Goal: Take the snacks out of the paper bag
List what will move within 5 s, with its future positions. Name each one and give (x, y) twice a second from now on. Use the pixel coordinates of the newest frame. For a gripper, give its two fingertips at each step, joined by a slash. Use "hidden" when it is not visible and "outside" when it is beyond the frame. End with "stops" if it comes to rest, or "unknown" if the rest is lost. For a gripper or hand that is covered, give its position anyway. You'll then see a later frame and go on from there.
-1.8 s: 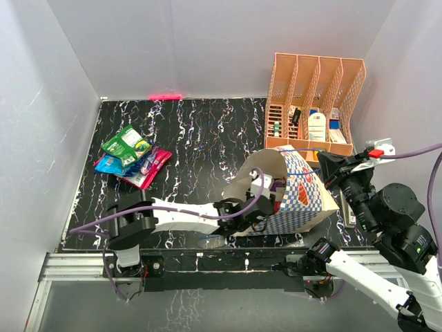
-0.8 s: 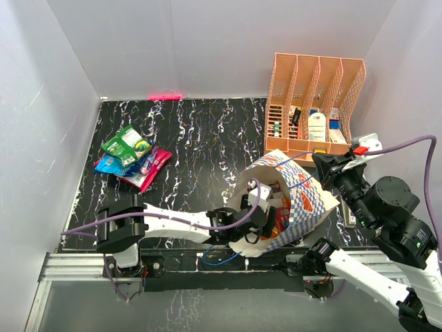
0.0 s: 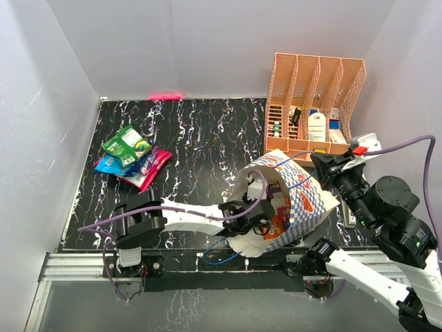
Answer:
blue checkered paper bag: (283, 203) (287, 203) (291, 203) (291, 202) (291, 200) (288, 200) stops
orange snack packet: (274, 219) (278, 218) (283, 218) (284, 218) (282, 214) (276, 214) (263, 214) (231, 186) (182, 145) (175, 120) (128, 120)
purple snack packet: (270, 199) (275, 198) (280, 198) (281, 199) (282, 199) (276, 199) (272, 203) stops
blue M&M's packet: (285, 221) hidden hidden hidden hidden hidden (293, 219) stops
small red snack packet: (285, 214) (290, 213) stops
robot's left gripper: (260, 211)/(267, 213) (266, 212)/(272, 214) (273, 212)/(282, 213) (278, 214)/(289, 215) (287, 209)/(287, 209) (279, 210)/(279, 210) (260, 209)/(260, 209) (231, 186)/(231, 186) (177, 144)/(177, 144) (172, 108)/(172, 108) (120, 116)/(120, 116)
robot's right gripper: (312, 152)/(313, 152) (312, 150)/(313, 150) (312, 150)/(312, 149) (311, 150)/(312, 150) (312, 150)/(313, 149) (319, 150)/(320, 150) (323, 148)/(324, 148) (331, 148)/(331, 148) (333, 148)/(334, 148) (329, 147)/(330, 147) (331, 150)/(332, 150)

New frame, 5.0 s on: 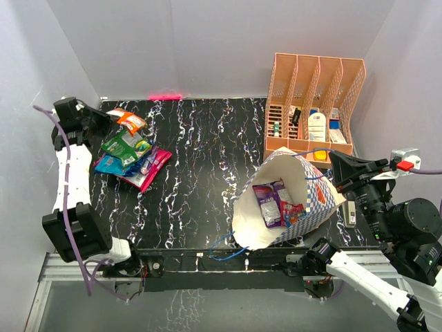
orange snack packet: (125, 120) (128, 127) (128, 139) (128, 143) (127, 148) (126, 151) stops
robot's left gripper: (119, 117)/(119, 117) (119, 125)/(119, 125) (119, 138)/(119, 138) (118, 148)/(118, 147) (116, 157)/(119, 148) (108, 168)/(117, 147) (146, 156)/(158, 142) (234, 203)/(250, 205) (252, 215)/(273, 217) (257, 211)/(269, 212) (262, 201)/(270, 202)
robot's right gripper: (331, 150)/(332, 150) (332, 151)/(332, 151) (332, 151)/(333, 151) (335, 151)/(336, 151) (333, 150)/(334, 150) (330, 148)/(331, 148) (328, 151)/(328, 151) (321, 148)/(322, 148) (324, 148)/(325, 148) (320, 148)/(321, 148) (320, 148)/(320, 148)

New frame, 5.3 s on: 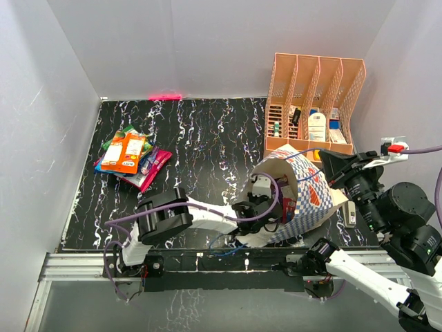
purple snack packet: (276, 201) (270, 206) (269, 214) (271, 213) (271, 209) (256, 213) (219, 186) (174, 149) (135, 125) (128, 140) (130, 142)
robot's left gripper: (266, 201)/(266, 201) (265, 200)/(265, 200) (257, 213)/(258, 214) (250, 217)/(261, 219) (262, 216)/(265, 216) (251, 217)/(251, 217) (211, 196)/(211, 196) (167, 140)/(167, 140) (128, 128)/(128, 128) (125, 142)/(125, 142) (124, 146)/(127, 143)

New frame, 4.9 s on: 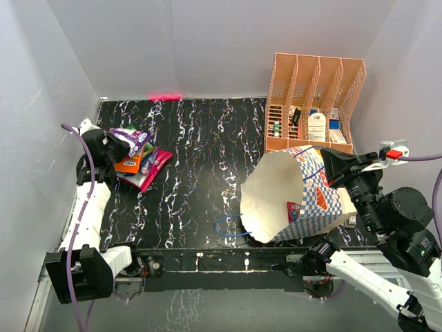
blue checkered paper bag: (296, 196) (296, 196) (296, 196) (297, 196) (297, 196) (296, 198) (293, 212) (292, 209) (293, 207) (295, 205) (293, 200)
orange snack packet: (124, 153) (124, 154) (124, 156) (119, 164) (108, 181) (96, 180) stops
purple snack packet: (131, 141) (127, 145) (124, 149) (106, 180) (87, 210) (83, 214) stops
blue M&M's packet: (299, 214) (299, 214) (299, 214) (299, 215) (300, 216) (299, 217) (303, 226) (300, 226) (302, 223) (301, 221) (297, 217)
small red snack packet: (296, 212) (296, 212) (296, 212) (296, 213) (296, 214) (296, 214) (297, 222) (295, 222) (297, 221) (295, 218) (292, 213)
robot's left gripper: (126, 143)/(126, 143) (120, 156)/(129, 147) (111, 159)/(127, 141) (107, 157)/(122, 137) (118, 157)/(133, 140) (185, 157)/(201, 154) (239, 214)/(250, 226) (277, 228)/(280, 236) (281, 226)/(283, 229) (259, 209)/(261, 211) (263, 214)/(273, 216)
robot's right gripper: (322, 147)/(323, 147) (322, 147)/(323, 147) (322, 147)/(323, 147) (323, 147)/(323, 147) (324, 146)/(324, 146) (321, 152)/(322, 152) (333, 175)/(333, 175) (320, 169)/(321, 168) (314, 157)/(315, 157) (296, 143)/(297, 142) (289, 142)/(289, 142)

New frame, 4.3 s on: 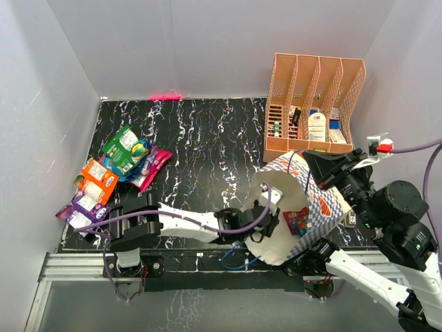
blue checkered paper bag: (296, 207) (294, 203) (291, 198) (289, 193) (288, 198) (285, 204) (288, 203) stops
blue M&M's packet: (303, 223) (299, 219) (295, 214) (291, 210) (287, 212) (282, 214) (275, 220) (282, 218) (284, 219) hidden hidden
small red snack packet: (296, 221) (293, 215) (290, 210) (287, 204) (284, 203) (278, 205) (262, 212) (264, 212) (258, 210) stops
robot's left gripper: (274, 217)/(277, 219) (257, 208)/(263, 210) (271, 218)/(286, 217) (284, 209)/(287, 209) (279, 200)/(279, 200) (274, 207)/(274, 207) (254, 216)/(262, 219) (258, 213)/(271, 223) (268, 212)/(279, 225) (274, 215)/(285, 231) (272, 218)/(276, 223)
robot's right gripper: (304, 150)/(304, 149) (291, 139)/(291, 139) (288, 142)/(289, 142) (292, 146)/(292, 145) (325, 172)/(326, 172) (319, 174)/(320, 174) (315, 169)/(316, 169) (311, 163)/(312, 163) stops

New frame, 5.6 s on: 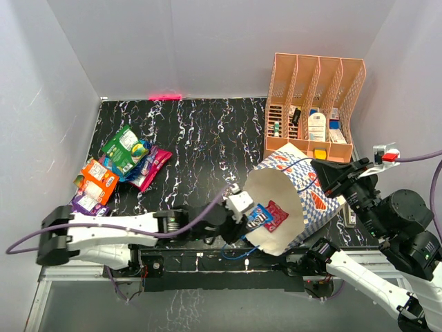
blue M&M's packet: (256, 219) (214, 184) (181, 143) hidden hidden (100, 193) stops
robot's left gripper: (246, 222)/(249, 227) (195, 189)/(200, 192) (179, 145)/(184, 146) (114, 138)/(118, 136) (100, 168)/(103, 165) (92, 181)/(97, 176) (126, 160)/(137, 150) (230, 213)/(239, 222) (262, 215)/(267, 222) (276, 202)/(289, 219) (270, 207)/(282, 218)
robot's right gripper: (312, 158)/(313, 158) (310, 157)/(311, 156) (311, 155)/(312, 155) (307, 153)/(308, 153) (305, 154)/(305, 153) (304, 153)/(304, 153) (304, 153)/(305, 152) (306, 152)/(306, 152) stops

